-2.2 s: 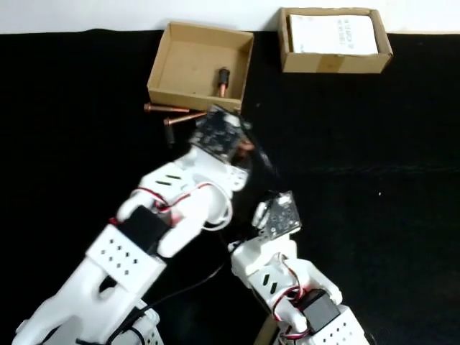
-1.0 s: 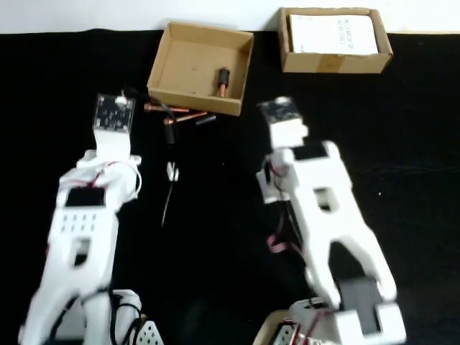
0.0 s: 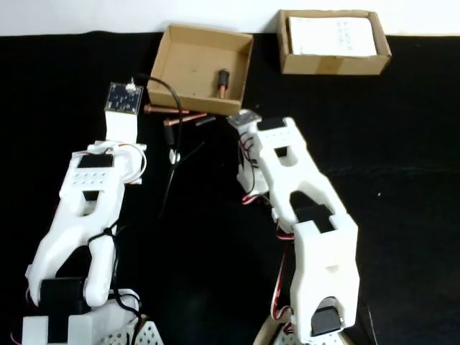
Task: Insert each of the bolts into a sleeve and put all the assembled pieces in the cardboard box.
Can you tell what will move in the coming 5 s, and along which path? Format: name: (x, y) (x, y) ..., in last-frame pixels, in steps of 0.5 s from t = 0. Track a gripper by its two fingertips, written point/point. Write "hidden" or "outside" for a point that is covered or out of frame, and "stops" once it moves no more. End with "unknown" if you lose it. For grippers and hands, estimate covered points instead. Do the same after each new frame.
copper bolt: hidden hidden hidden hidden (179, 106) (222, 107) (245, 126) (253, 138) (253, 142) (254, 139) (254, 131)
black sleeve: hidden hidden hidden hidden hidden (259, 190) (254, 185) (251, 183) (251, 183) (252, 171) (253, 151)
left gripper: (121, 170)/(131, 170) (121, 170)/(131, 170) (122, 168)/(132, 168) (131, 149)/(141, 150) (173, 107)/(185, 108) (215, 105)/(227, 108) (239, 126)/(250, 130) (247, 137)/(258, 141) (247, 142)/(258, 145) (224, 137)/(237, 140) (184, 127)/(201, 129)
right gripper: (255, 186)/(268, 182) (254, 189)/(267, 185) (254, 191)/(267, 186) (256, 187)/(269, 182) (260, 184)/(274, 178) (253, 194)/(267, 188) (247, 188)/(262, 183) (244, 185)/(259, 180) (244, 185)/(259, 180) (245, 173)/(260, 168) (246, 153)/(262, 149)

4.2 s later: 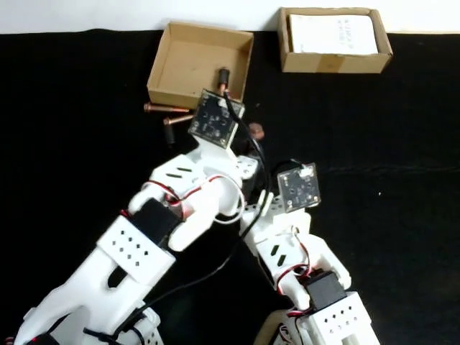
copper bolt: (254, 144) (254, 136) (255, 127) (255, 119) (231, 88) (216, 70) hidden hidden (237, 83) stops
black sleeve: (252, 183) (253, 163) (254, 143) (255, 123) (231, 89) (216, 69) hidden hidden (238, 80) stops
assembled bolt and sleeve: (224, 82) (224, 82) (224, 82) (224, 82) hidden hidden hidden hidden (208, 81) stops
left gripper: (248, 143)/(259, 147) (208, 133)/(223, 135) (167, 122)/(186, 124) (127, 112)/(150, 113) (114, 155)/(134, 156) (101, 183)/(119, 182) (88, 187)/(107, 184) (82, 186)/(102, 183) (80, 182)/(101, 180) stops
right gripper: (244, 185)/(259, 180) (245, 165)/(261, 161) (246, 145)/(262, 141) (247, 125)/(264, 121) (225, 93)/(239, 89) (208, 70)/(222, 66) (200, 60)/(220, 55) (182, 87)/(203, 81) (162, 132)/(181, 124) (161, 144)/(179, 135) (169, 148)/(184, 140)

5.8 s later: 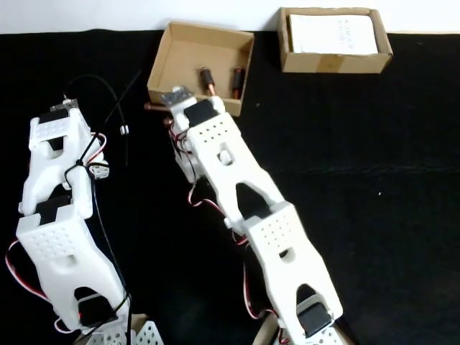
copper bolt: (185, 118) (185, 118) (185, 118) (185, 118) (185, 118) (185, 119) (185, 120) (185, 121) (187, 130) (182, 144) (166, 154)
dark metal sleeve: hidden hidden hidden hidden (206, 120) (206, 121) (206, 122) (206, 123) (211, 137) (217, 156) (216, 155)
left gripper: (81, 180)/(101, 178) (81, 180)/(101, 178) (81, 180)/(101, 178) (82, 180)/(102, 178) (132, 140)/(153, 147) (143, 129)/(165, 141) (152, 120)/(172, 135) (155, 116)/(172, 130) (160, 121)/(173, 133) (160, 129)/(173, 139) (149, 138)/(165, 140)
right gripper: (192, 171)/(204, 165) (204, 190)/(216, 183) (204, 190)/(216, 183) (218, 186)/(231, 180) (298, 183)/(312, 184) (300, 184)/(314, 185) (302, 180)/(316, 182) stops

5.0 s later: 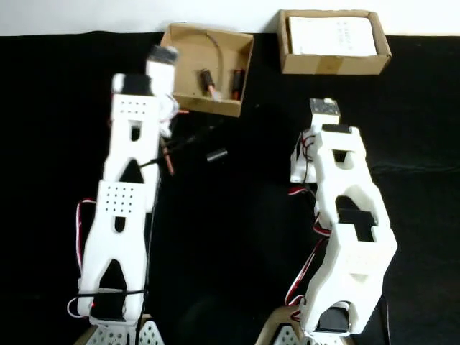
copper bolt: (166, 154) (170, 161) (173, 163) (172, 148) (154, 124) (125, 119) (173, 98) (277, 112) (258, 121) (257, 132) (277, 130)
black sleeve: hidden hidden hidden hidden hidden (283, 173) (263, 174) hidden (269, 176) stops
left gripper: (149, 138)/(165, 140) (156, 148)/(174, 149) (163, 155)/(178, 155) (166, 141)/(177, 141) (149, 119)/(161, 121) (119, 120)/(132, 120) (166, 100)/(180, 103) (268, 119)/(280, 125) (252, 129)/(264, 132) (250, 142)/(262, 146) (269, 140)/(280, 145)
right gripper: (302, 180)/(316, 182) (302, 180)/(316, 182) (302, 180)/(315, 182) (301, 180)/(315, 181) (295, 179)/(310, 180) (280, 178)/(297, 176) (255, 178)/(271, 173) (244, 180)/(259, 177) (261, 178)/(277, 175) stops

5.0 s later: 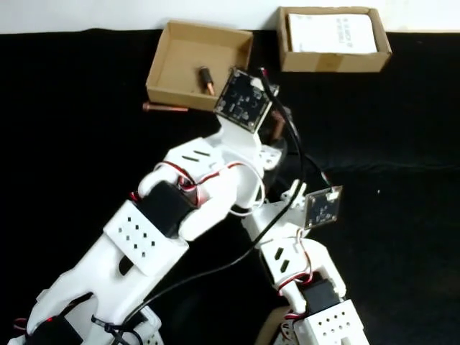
copper bolt: (277, 130) (279, 141) (275, 122) (280, 132) (267, 137) (257, 153) (257, 162) (244, 150) (220, 98) hidden hidden
black sleeve: (267, 178) (266, 178) (267, 178) (265, 178) (263, 178) (261, 178) (257, 178) (244, 153) (220, 99) hidden hidden
left gripper: (269, 140)/(280, 145) (270, 147)/(281, 152) (266, 129)/(277, 135) (271, 138)/(283, 143) (258, 143)/(270, 148) (250, 156)/(261, 161) (238, 154)/(254, 163) (175, 151)/(200, 160) (95, 160)/(122, 161) (68, 168)/(96, 166) (76, 176)/(103, 174)
right gripper: (259, 180)/(275, 176) (258, 180)/(274, 176) (259, 180)/(274, 176) (257, 180)/(273, 176) (255, 180)/(271, 176) (253, 180)/(269, 176) (250, 180)/(266, 175) (237, 154)/(253, 150) (211, 100)/(227, 96) (198, 74)/(215, 70) (192, 68)/(212, 64)

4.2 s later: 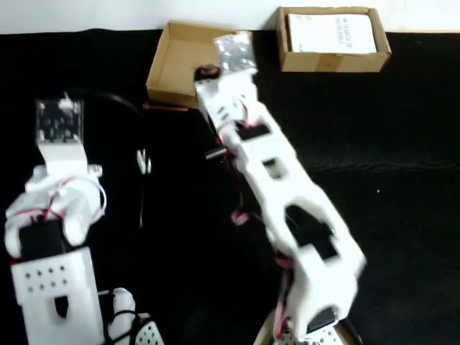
left gripper: (63, 164)/(91, 161) (71, 171)/(98, 169) (79, 179)/(106, 177) (94, 176)/(119, 177) (117, 158)/(141, 166) (126, 121)/(149, 135) (137, 115)/(157, 130) (147, 109)/(165, 126) (149, 105)/(165, 122) (151, 101)/(165, 119) (147, 98)/(157, 115)
right gripper: (201, 78)/(217, 74) (195, 72)/(214, 68) (190, 65)/(211, 61) (193, 86)/(215, 82) (208, 148)/(229, 142) (215, 161)/(235, 155) (214, 157)/(234, 150) (213, 152)/(233, 145) stops

